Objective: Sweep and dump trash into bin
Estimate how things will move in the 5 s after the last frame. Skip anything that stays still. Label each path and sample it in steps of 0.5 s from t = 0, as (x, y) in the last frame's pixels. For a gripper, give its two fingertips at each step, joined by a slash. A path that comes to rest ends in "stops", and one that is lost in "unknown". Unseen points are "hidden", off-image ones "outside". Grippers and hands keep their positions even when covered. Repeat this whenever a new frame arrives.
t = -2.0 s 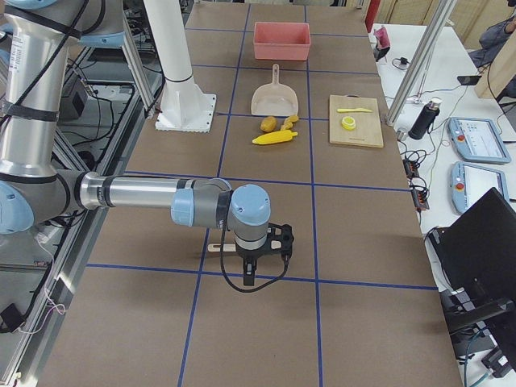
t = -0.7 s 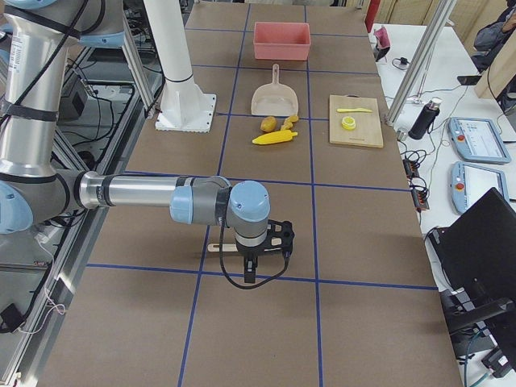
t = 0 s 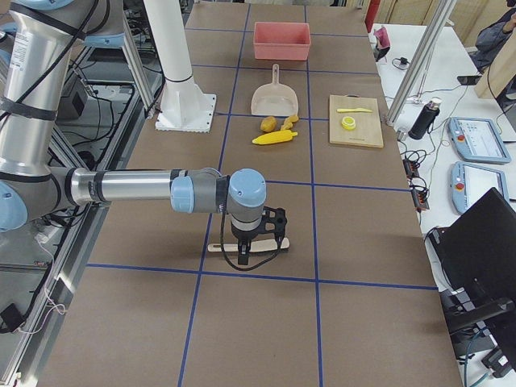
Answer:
beige hand brush: (252, 246) (252, 246) (252, 246) (252, 246) (252, 246) (252, 247) (253, 248) (253, 251) (253, 251) (255, 243) (262, 222)
robot's left gripper: outside/(289, 0) outside outside/(286, 0) outside (297, 0)/(289, 6) (305, 17)/(293, 21) (297, 37)/(283, 39) (288, 51)/(272, 54) (281, 61)/(264, 62) (281, 71)/(264, 71) (284, 75)/(267, 75)
robot's right gripper: (246, 232)/(244, 260) (234, 233)/(232, 258) (231, 237)/(229, 262) (233, 239)/(231, 262) (231, 241)/(229, 263) (229, 245)/(228, 259) (229, 244)/(228, 258) (228, 245)/(227, 257) (227, 249)/(226, 255) (230, 241)/(230, 248) (235, 218)/(235, 225)

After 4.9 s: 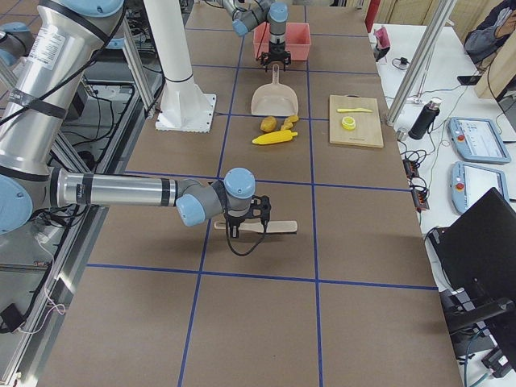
beige hand brush: (260, 227) (271, 197) (279, 174) (277, 163) (276, 153) (277, 147) (280, 149) (273, 146) (266, 143) (267, 139) (267, 135)
robot's left gripper: (283, 75)/(267, 75) (287, 76)/(271, 77) (287, 79)/(272, 80) (282, 81)/(277, 81) (281, 78)/(281, 78) stops
robot's right gripper: (234, 224)/(234, 231) (245, 192)/(245, 199) (252, 164)/(252, 171) (253, 143)/(252, 149) (252, 143)/(252, 149) (252, 143)/(252, 149) (256, 144)/(255, 150) (249, 142)/(249, 148) (244, 137)/(243, 142) (244, 133)/(243, 139) (246, 130)/(245, 135)

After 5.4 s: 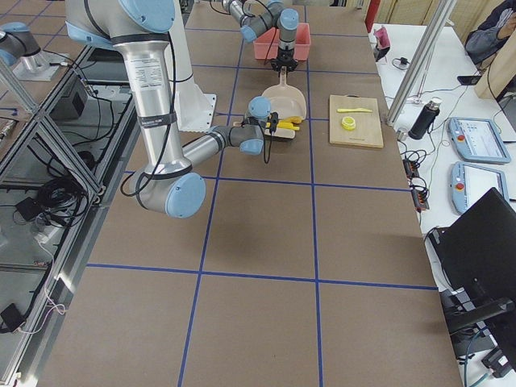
beige hand brush: (268, 131) (269, 127) (270, 123) (270, 119) (270, 116) (271, 113) (272, 111) (272, 109) (272, 107) (272, 105) (272, 101)
yellow corn cob: (277, 125) (279, 120) (280, 116) (282, 112) (283, 109) stops
tan ginger root: (292, 120) (292, 116) (292, 112) (293, 109) (293, 105) (293, 104) stops
robot's right gripper: (247, 125)/(247, 131) (249, 121)/(248, 126) (250, 118)/(250, 123) (251, 114)/(250, 119) (252, 110)/(251, 115) (253, 107)/(252, 112) (253, 105)/(252, 110) (253, 103)/(252, 108) (253, 102)/(252, 106) (252, 98)/(251, 103) (251, 96)/(250, 101)

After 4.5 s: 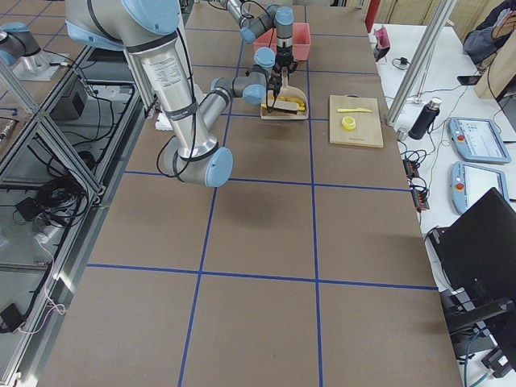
beige hand brush: (272, 105) (272, 101) (277, 101) (283, 110) (287, 125) (290, 140) (286, 165) (283, 189) (281, 212) (279, 235) (281, 236)
beige dustpan: (285, 101) (286, 101) (289, 98) (294, 86) (301, 66) (307, 46) (302, 33) (296, 20) (285, 15) (274, 11) (269, 13)
yellow corn cob: (285, 106) (285, 108) (288, 106) (294, 93) (301, 72) (307, 52) (302, 39) (296, 25) (286, 20) (275, 15) (271, 18)
brown potato: hidden hidden (277, 98) (281, 87) (288, 67) (294, 48) (288, 36) (283, 24) (273, 17) (263, 11) (259, 13)
tan ginger root: (294, 101) (295, 101) (297, 99) (301, 85) (306, 65) (310, 45) (303, 32) (296, 19) (285, 14) (274, 11) (269, 13)
robot's left gripper: (285, 83)/(284, 83) (284, 83)/(283, 83) (284, 82)/(283, 82) (288, 72)/(287, 72) (294, 52)/(293, 52) (292, 32)/(292, 32) (286, 18)/(285, 18) (277, 11)/(276, 11) (266, 6)/(265, 6) (257, 6)/(256, 6) (250, 6)/(250, 6)
robot's right gripper: (252, 98)/(251, 103) (251, 96)/(250, 101) (255, 96)/(255, 101) (264, 101)/(263, 106) (267, 113)/(267, 118) (263, 138)/(263, 144) (256, 166)/(256, 173) (255, 187)/(255, 193) (250, 212)/(250, 219) (252, 230)/(252, 237) (256, 235)/(255, 242)

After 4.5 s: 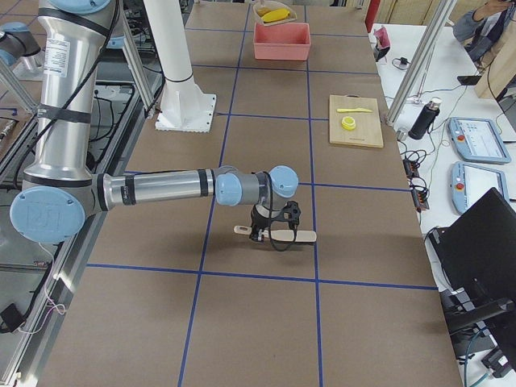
beige dustpan: (274, 11) (269, 13) (264, 15) (260, 16) (257, 16) (255, 16) (253, 15) (252, 14) (257, 11) (273, 7) (289, 2)
yellow corn cob: (275, 15) (271, 18) (267, 21) (265, 26) (270, 33) (274, 41) hidden hidden hidden hidden hidden
brown potato: (263, 11) (259, 13) (256, 15) (255, 19) (264, 26) (272, 33) (271, 36) (269, 38) stops
tan ginger root: (274, 10) (269, 13) (265, 15) (261, 18) (261, 20) (261, 22) hidden hidden hidden hidden hidden
robot's left gripper: (257, 6)/(256, 6) (250, 6)/(250, 6) (246, 7)/(246, 7) (244, 3)/(243, 3) (242, 3)/(241, 3) (239, 3)/(239, 3) (236, 2)/(235, 2) outside outside outside outside
robot's right gripper: (252, 230)/(252, 237) (256, 235)/(255, 242) (257, 233)/(257, 240) (259, 231)/(259, 238) (261, 235)/(261, 241) (261, 236)/(261, 243) (260, 236)/(260, 243) (261, 232)/(261, 249) (264, 227)/(264, 249) (284, 230)/(284, 254) (292, 249)/(289, 275)

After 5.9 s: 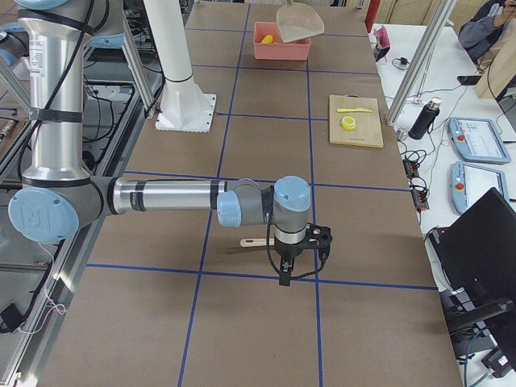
beige dustpan: (298, 20) (285, 42) (272, 63) (261, 81) (259, 87) (259, 89) (258, 92) stops
robot's left gripper: (283, 2)/(283, 3) (284, 27)/(284, 27) (274, 48)/(274, 48) (265, 63)/(264, 63) (265, 70)/(264, 70) (264, 75)/(263, 75) (265, 73)/(258, 73) (269, 61)/(253, 61) (294, 34)/(279, 39) (299, 13)/(291, 20) outside
robot's right gripper: (290, 256)/(286, 283) (284, 251)/(281, 279) (278, 256)/(276, 284) (277, 257)/(274, 285) (277, 257)/(274, 285) (276, 257)/(274, 285) (276, 258)/(273, 286) (276, 258)/(273, 286) (276, 257)/(273, 286) (275, 255)/(272, 283) (274, 252)/(271, 280)

